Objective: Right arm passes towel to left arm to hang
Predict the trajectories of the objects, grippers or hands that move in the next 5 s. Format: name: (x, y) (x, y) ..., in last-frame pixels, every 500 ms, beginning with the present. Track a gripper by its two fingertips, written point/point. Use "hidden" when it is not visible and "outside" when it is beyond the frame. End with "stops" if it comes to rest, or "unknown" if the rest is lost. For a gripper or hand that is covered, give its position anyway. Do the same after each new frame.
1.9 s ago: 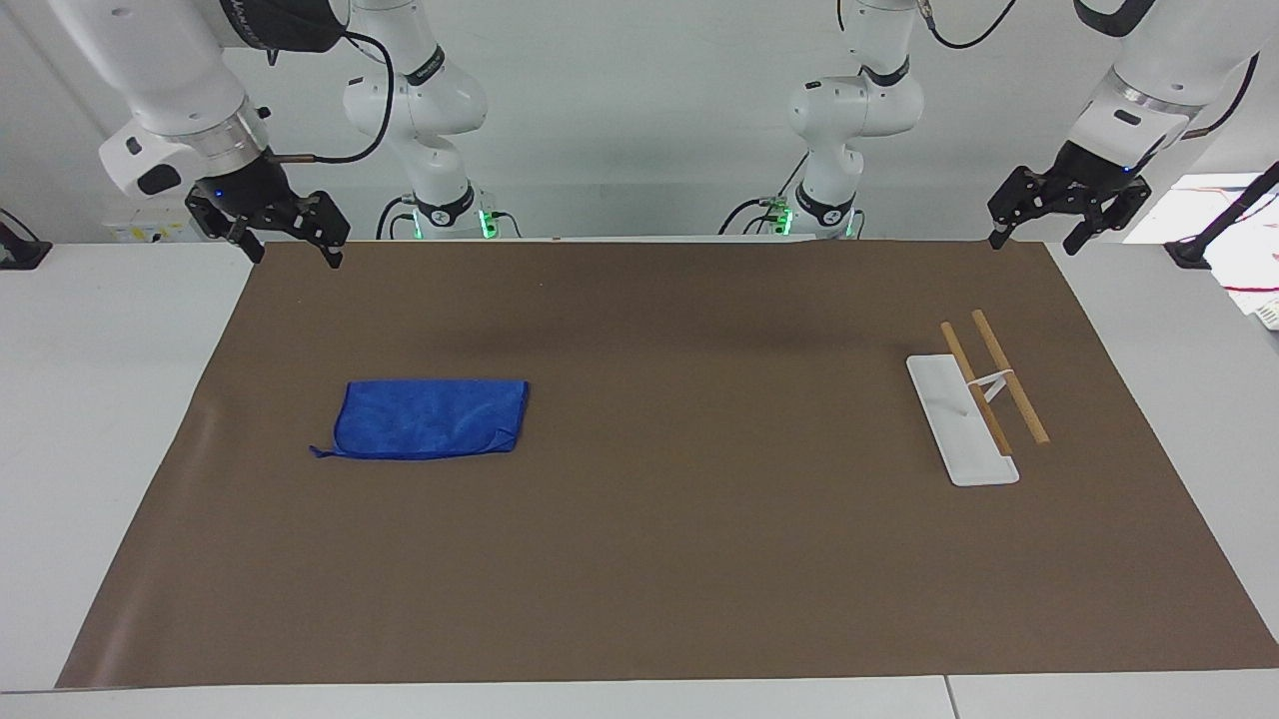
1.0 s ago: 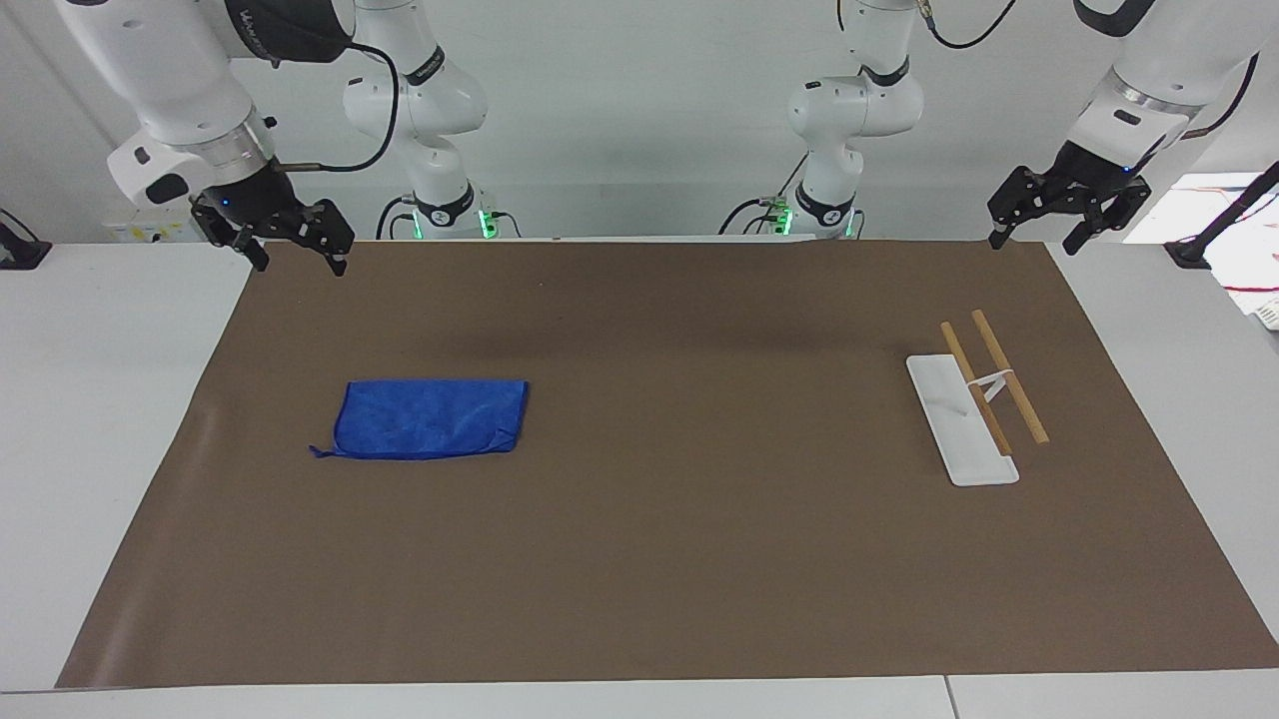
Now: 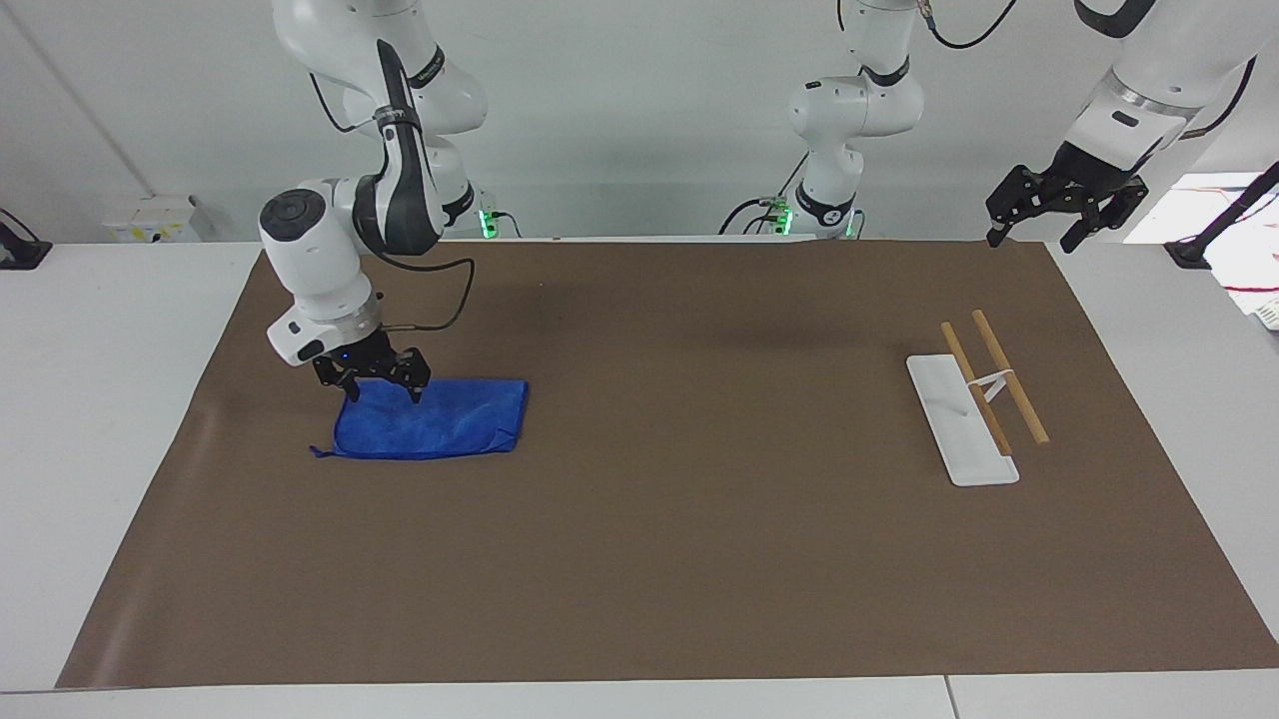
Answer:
blue towel: (430, 419) (430, 419) (431, 419) (443, 419) (467, 422) (529, 392) (619, 374) (734, 339) (767, 323) (794, 308) (803, 301)
robot's left gripper: (996, 242)/(1064, 247) (996, 242)/(1064, 247) (996, 242)/(1064, 247) (996, 242)/(1064, 247) (996, 242)/(1064, 247) (995, 243)/(1063, 247) (986, 247)/(1053, 249) (893, 269)/(948, 264) (848, 296)/(878, 276) (839, 312)/(850, 278) (830, 320)/(828, 279)
robot's right gripper: (358, 397)/(415, 398) (367, 416)/(421, 413) (379, 428)/(421, 424) (415, 426)/(417, 426) (436, 405)/(438, 405) (516, 365)/(519, 365) (603, 357)/(604, 357) (718, 324)/(719, 324) (789, 287)/(790, 288) (797, 284)/(797, 285) (807, 278)/(808, 279)

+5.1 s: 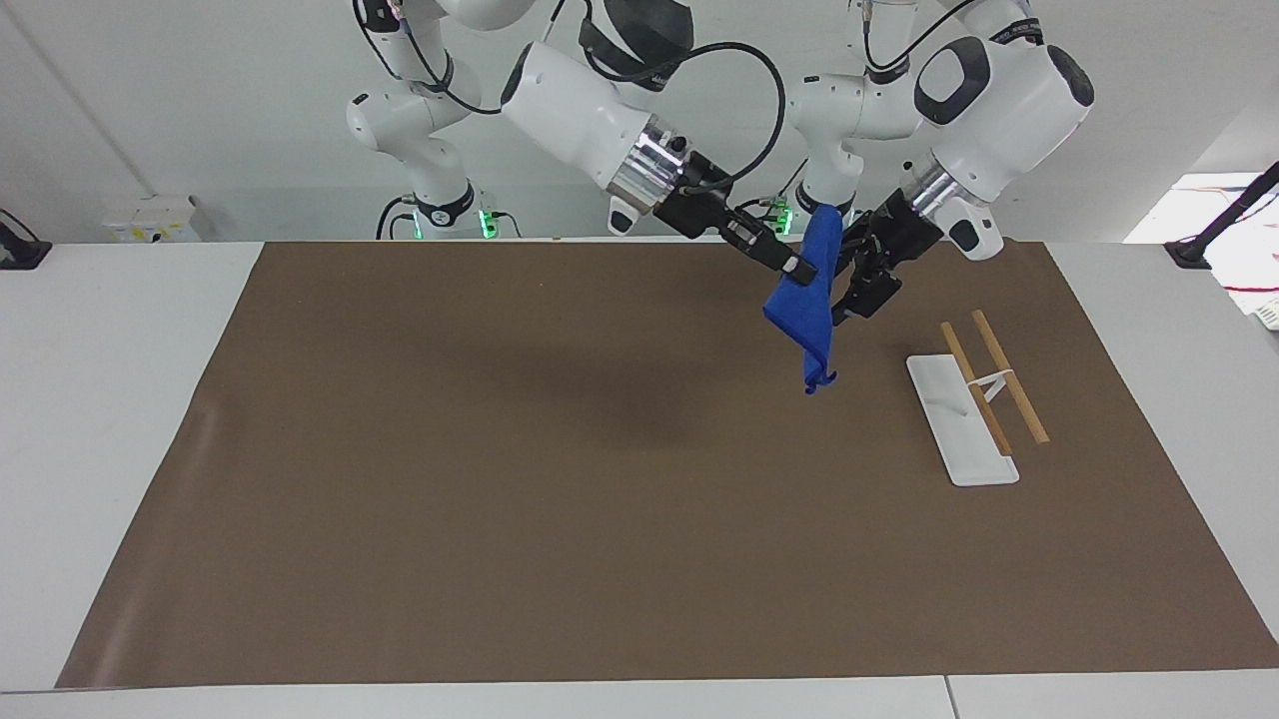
blue towel: (809, 298) (817, 290) (817, 290) (817, 290) (815, 292) (817, 295) (812, 299) (816, 364) (899, 378) (997, 392) (1015, 399)
robot's left gripper: (831, 321)/(825, 279) (841, 327)/(823, 286) (839, 333)/(814, 294) (834, 343)/(808, 304) (820, 346)/(801, 317) (815, 342)/(814, 341) (828, 343)/(828, 342) (875, 352)/(875, 352) (950, 364)/(950, 364) (1053, 375)/(1053, 375) (1088, 385)/(1088, 384)
robot's right gripper: (809, 278)/(810, 278) (820, 269)/(821, 270) (820, 269)/(821, 270) (820, 269)/(821, 270) (820, 269)/(821, 270) (820, 270)/(821, 271) (796, 285)/(809, 294) (652, 369)/(701, 372) (473, 403)/(531, 407) (366, 378)/(433, 382) (267, 278)/(339, 285)

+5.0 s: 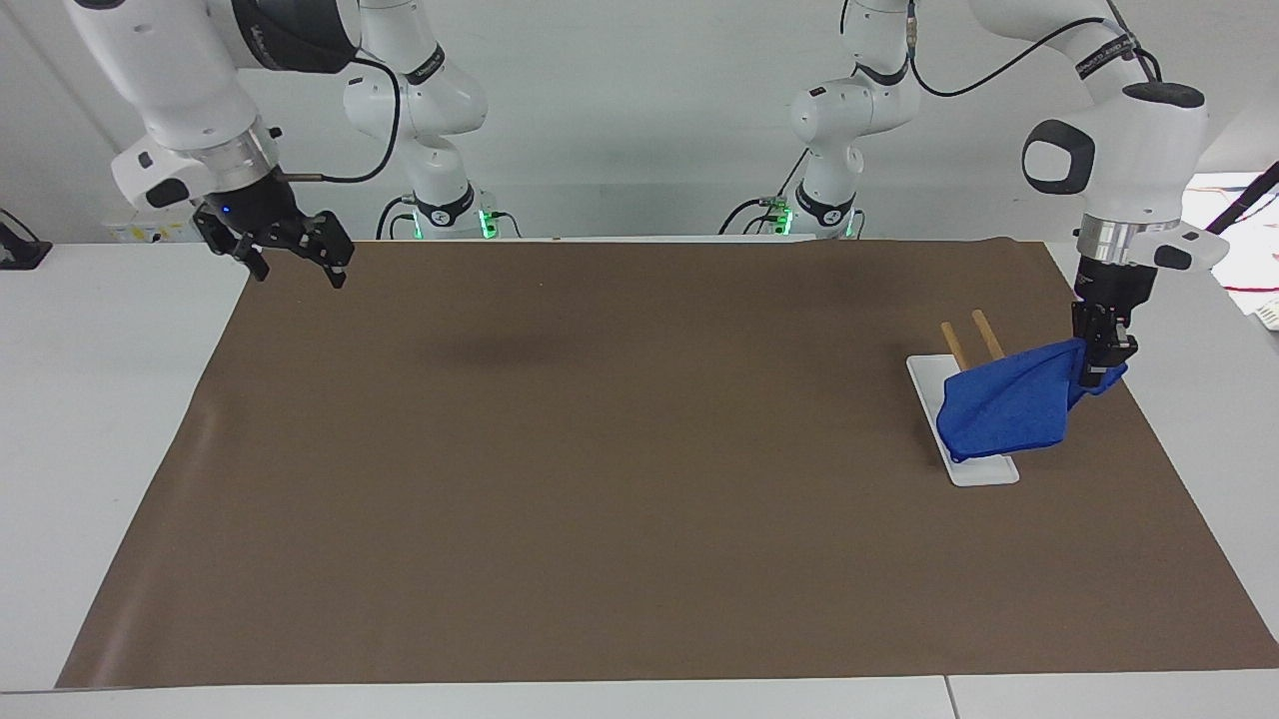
blue towel: (1015, 399) (1011, 402) (1006, 406) (993, 413) stops
robot's left gripper: (1088, 385)/(1088, 384) (1089, 379)/(1089, 378) (1078, 381)/(1078, 380) (1090, 385)/(1080, 368) (1116, 382)/(1100, 343) (1019, 380)/(1043, 349) (980, 332)/(1038, 320) (977, 299)/(1043, 300) (979, 295)/(1048, 296) (976, 286)/(1045, 287) (971, 282)/(1039, 284)

